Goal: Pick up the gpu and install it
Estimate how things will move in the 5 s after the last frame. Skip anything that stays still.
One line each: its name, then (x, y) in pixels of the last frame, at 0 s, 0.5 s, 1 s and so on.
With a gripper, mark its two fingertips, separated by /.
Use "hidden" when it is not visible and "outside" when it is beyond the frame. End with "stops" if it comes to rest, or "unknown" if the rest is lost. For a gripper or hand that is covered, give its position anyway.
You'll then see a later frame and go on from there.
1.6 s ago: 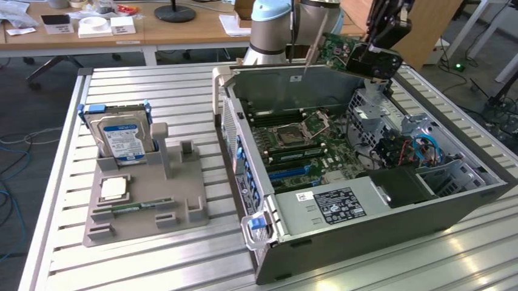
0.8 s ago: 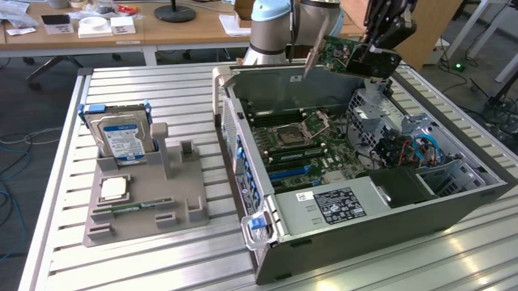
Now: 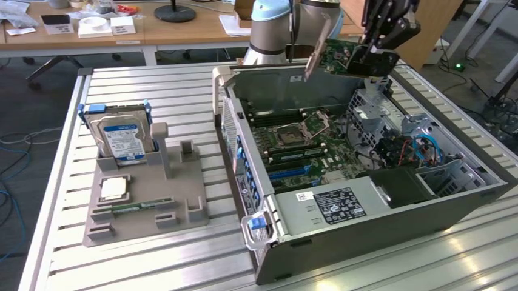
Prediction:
green graphics card with black fan: (355, 58) (355, 58) (355, 59) (356, 60) (356, 61) (356, 61) (356, 61) (355, 63) (352, 66) (349, 71) (346, 74)
gripper: (361, 57)/(365, 62) (361, 57)/(365, 62) (361, 57)/(365, 63) (360, 58)/(366, 63) (360, 58)/(366, 63) (360, 58)/(366, 63) (360, 58)/(366, 63) (360, 60)/(365, 65) (358, 63)/(364, 68) (355, 66)/(360, 72) (351, 71)/(357, 76)

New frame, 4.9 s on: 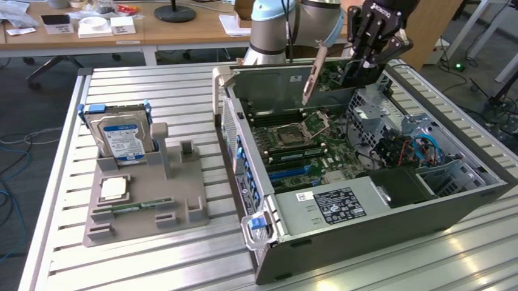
green graphics card with black fan: (346, 74) (346, 75) (345, 76) (344, 78) (342, 81) (341, 82) (340, 83) (337, 85) (335, 86) (333, 86) (329, 87)
gripper: (352, 70)/(357, 75) (351, 71)/(357, 76) (351, 71)/(357, 76) (350, 74)/(355, 79) (349, 77)/(354, 82) (348, 78)/(354, 83) (347, 79)/(352, 84) (344, 81)/(349, 86) (342, 82)/(347, 87) (340, 82)/(345, 88) (336, 83)/(341, 88)

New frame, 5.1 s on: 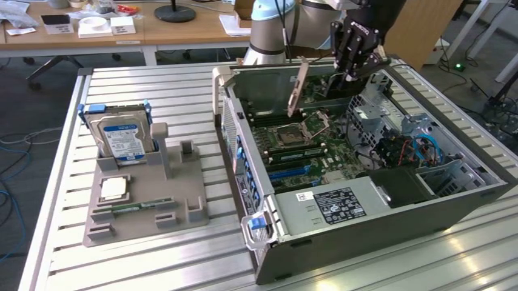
green graphics card with black fan: (329, 87) (326, 90) (323, 93) (321, 95) (319, 98) (318, 99) (318, 101) (319, 103) stops
gripper: (336, 83)/(341, 88) (334, 84)/(339, 90) (332, 87)/(337, 92) (329, 91)/(334, 96) (328, 93)/(333, 99) (327, 94)/(332, 100) (327, 95)/(332, 101) (328, 97)/(332, 102) stops

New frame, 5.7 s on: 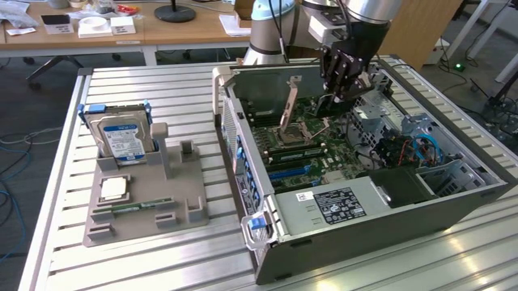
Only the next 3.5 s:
green graphics card with black fan: (317, 108) (318, 110) (319, 112) (319, 114) (319, 116) (315, 120) (313, 123) (311, 126)
gripper: (326, 103)/(331, 108) (327, 104)/(332, 110) (329, 107)/(333, 113) (331, 110)/(335, 116) (331, 112)/(335, 118) (328, 115)/(332, 121) (325, 118)/(329, 124) (324, 120)/(328, 126)

